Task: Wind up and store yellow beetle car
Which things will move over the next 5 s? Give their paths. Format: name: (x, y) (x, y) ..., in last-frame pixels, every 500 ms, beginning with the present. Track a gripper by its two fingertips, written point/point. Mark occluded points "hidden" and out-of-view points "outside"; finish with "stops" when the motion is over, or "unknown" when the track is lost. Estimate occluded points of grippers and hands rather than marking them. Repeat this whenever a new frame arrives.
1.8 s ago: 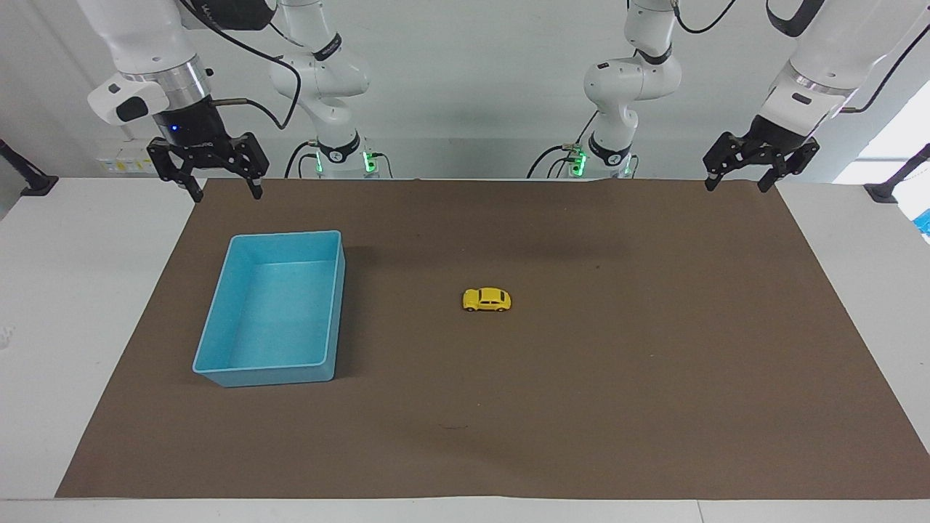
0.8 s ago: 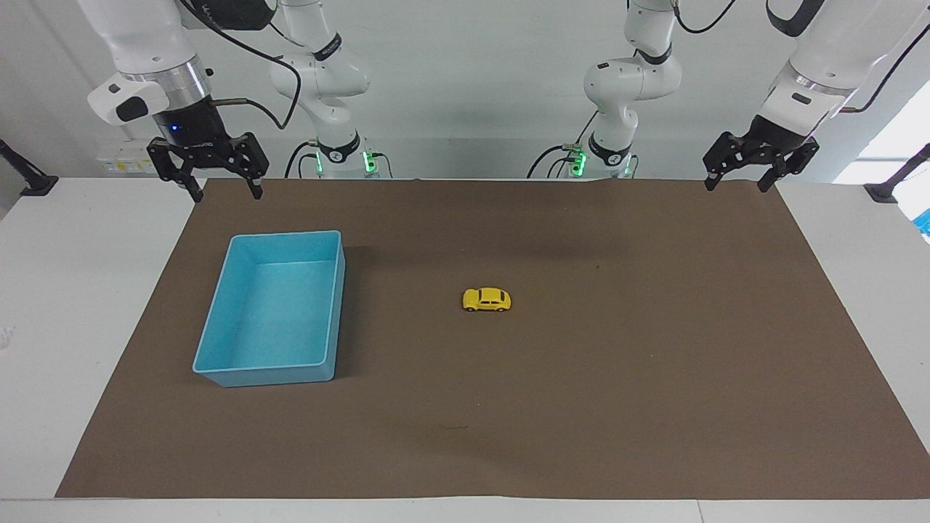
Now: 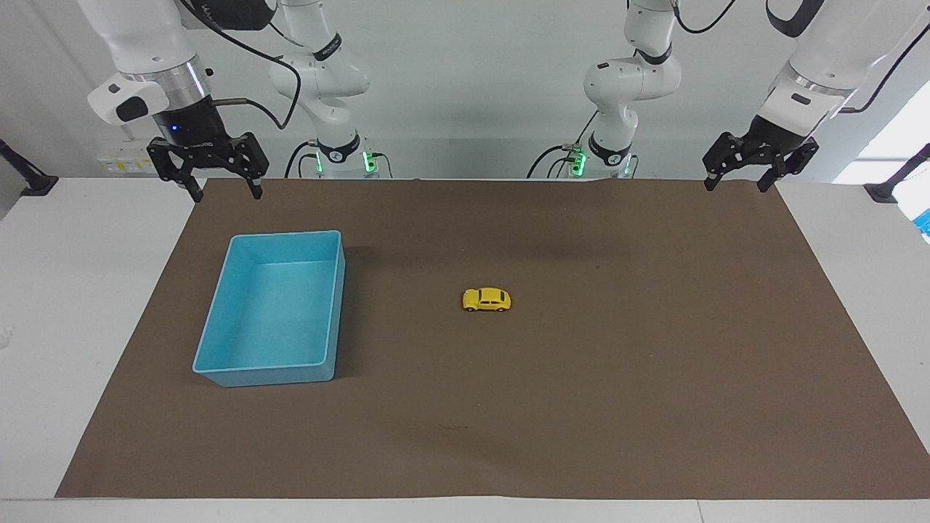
robot's left gripper: (713, 186)/(762, 187) (710, 193)/(755, 188) (705, 202)/(734, 182) (707, 226)/(706, 193) (675, 238)/(657, 202) (647, 244)/(627, 207) (592, 266)/(576, 229) (536, 290)/(524, 255) (511, 296)/(500, 263) (488, 306)/(479, 275) (487, 309)/(478, 277)

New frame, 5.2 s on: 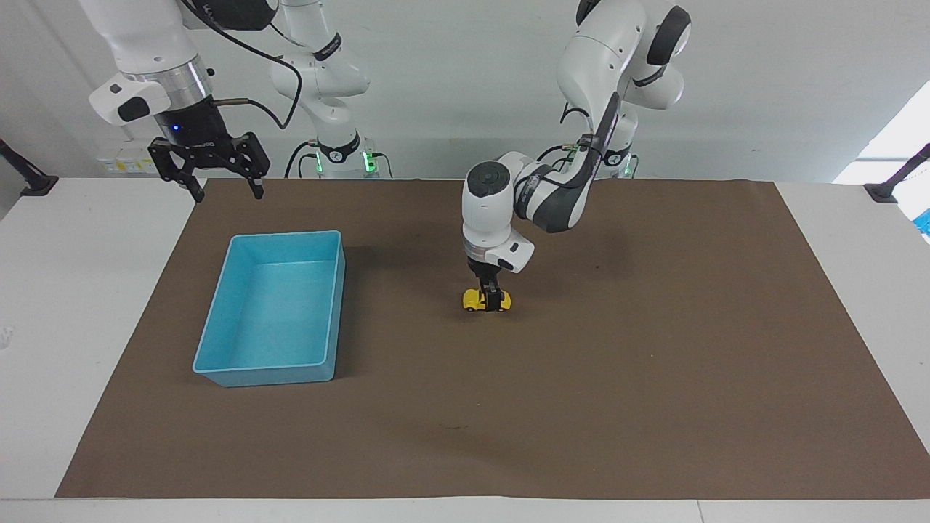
yellow beetle toy car: (487, 299) (487, 300) (492, 301) (506, 302) (528, 302) (540, 302) (524, 302) (448, 302) (382, 302) (366, 302) (366, 302)
robot's left gripper: (491, 311)/(481, 279) (490, 308)/(485, 292) (492, 308)/(487, 293) (511, 309)/(504, 294) (535, 310)/(529, 295) (545, 311)/(540, 295) (570, 320)/(557, 287) (569, 317)/(556, 283) (579, 322)/(564, 288) (601, 332)/(584, 297) (643, 322)/(626, 286)
robot's right gripper: (202, 198)/(257, 196) (202, 198)/(257, 196) (202, 198)/(257, 196) (202, 198)/(257, 196) (202, 198)/(257, 196) (202, 198)/(257, 196) (202, 198)/(257, 196) (199, 198)/(255, 196) (209, 196)/(265, 190) (252, 195)/(306, 177) (279, 194)/(322, 166)

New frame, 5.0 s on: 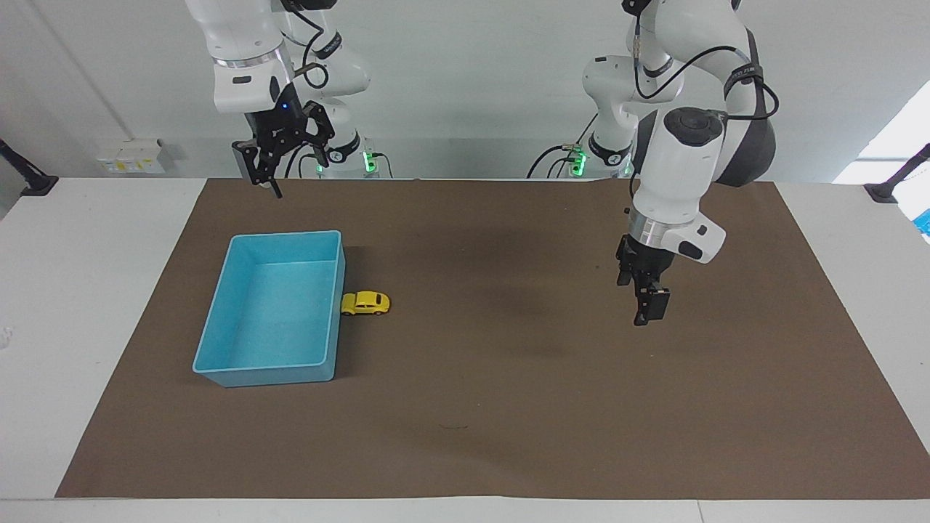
robot's left gripper: (642, 323)/(625, 286) (666, 315)/(657, 279) (693, 303)/(699, 269) (706, 290)/(731, 264) (704, 267)/(748, 256) (701, 234)/(750, 231) (700, 195)/(750, 193) (705, 177)/(757, 178) stops
robot's right gripper: (278, 194)/(322, 166) (300, 195)/(330, 162) (323, 199)/(340, 164) (334, 209)/(340, 172) (341, 229)/(344, 192) (344, 239)/(346, 202) (350, 263)/(351, 226) (354, 279)/(355, 242) (358, 292)/(359, 256) (362, 303)/(363, 268) (364, 310)/(365, 276)

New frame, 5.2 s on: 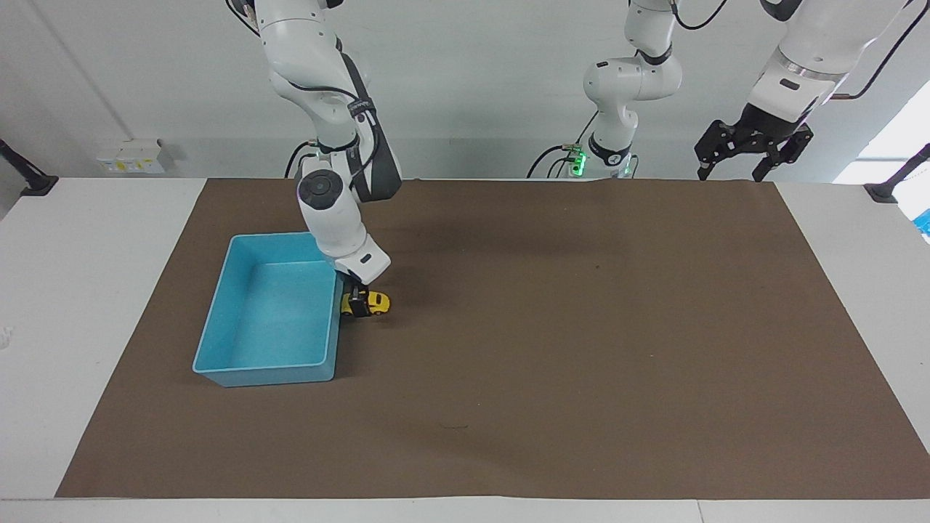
yellow beetle toy car: (366, 302) (366, 302) (365, 304) (371, 305) (379, 305) (377, 300) (363, 294) (336, 288) (298, 285) (285, 286) (283, 289)
robot's right gripper: (366, 314)/(367, 281) (367, 317)/(368, 284) (367, 312)/(367, 293) (372, 312)/(372, 296) (383, 312)/(382, 296) (381, 308)/(381, 291) (374, 302)/(374, 285) (341, 296)/(342, 279) (299, 293)/(300, 275) (284, 293)/(285, 275) (284, 298)/(285, 281)

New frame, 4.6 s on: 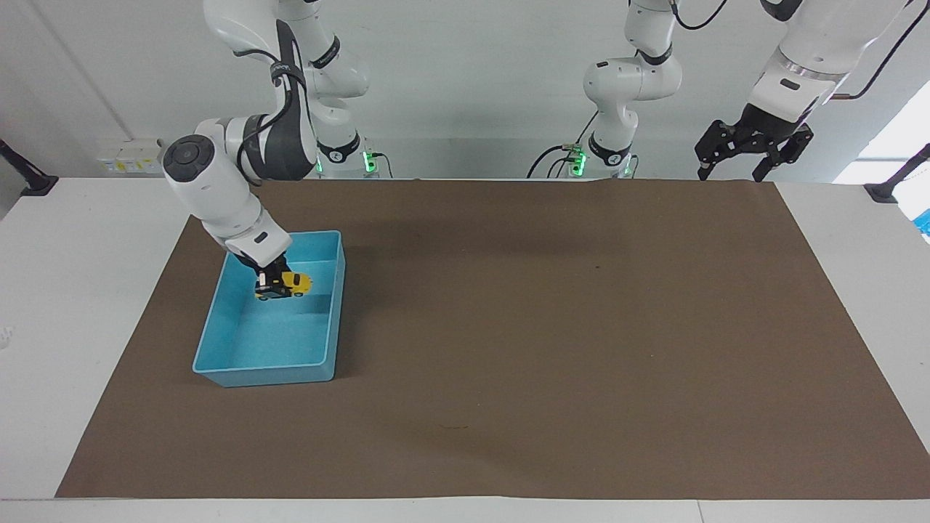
yellow beetle toy car: (283, 286) (283, 291) (283, 295) (283, 298) (286, 301) stops
robot's right gripper: (284, 294)/(286, 276) (283, 299)/(285, 281) (284, 302)/(286, 285) (284, 305)/(286, 289) (288, 310)/(290, 294) (289, 312)/(291, 292) (286, 318)/(290, 283) (283, 318)/(287, 283) (270, 312)/(275, 275) (269, 309)/(274, 272) (263, 301)/(269, 264)

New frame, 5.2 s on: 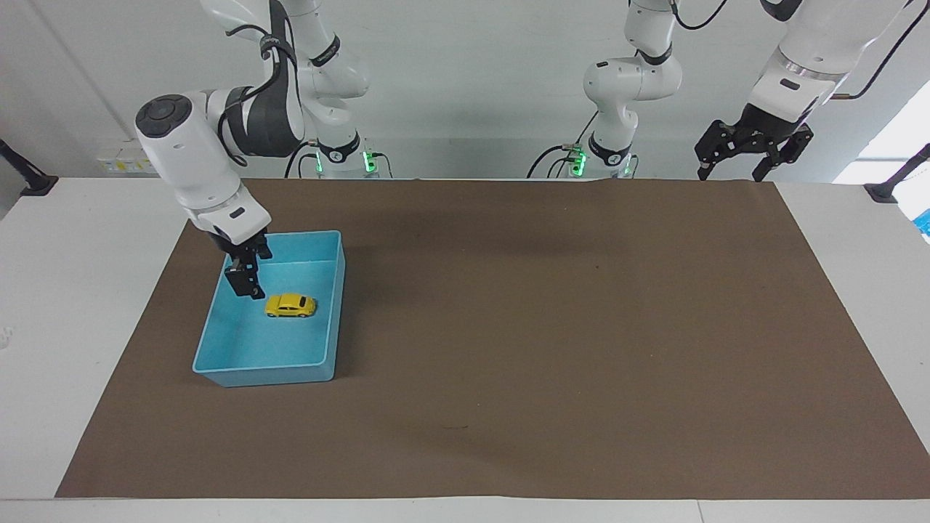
robot's right gripper: (259, 296)/(266, 260) (263, 294)/(269, 258) (271, 290)/(276, 254) (248, 269)/(260, 235) (220, 246)/(251, 213) (215, 225)/(262, 198) (219, 213)/(271, 194) (218, 202)/(272, 191) (221, 195)/(275, 189) (226, 195)/(281, 189) (232, 200)/(286, 193)

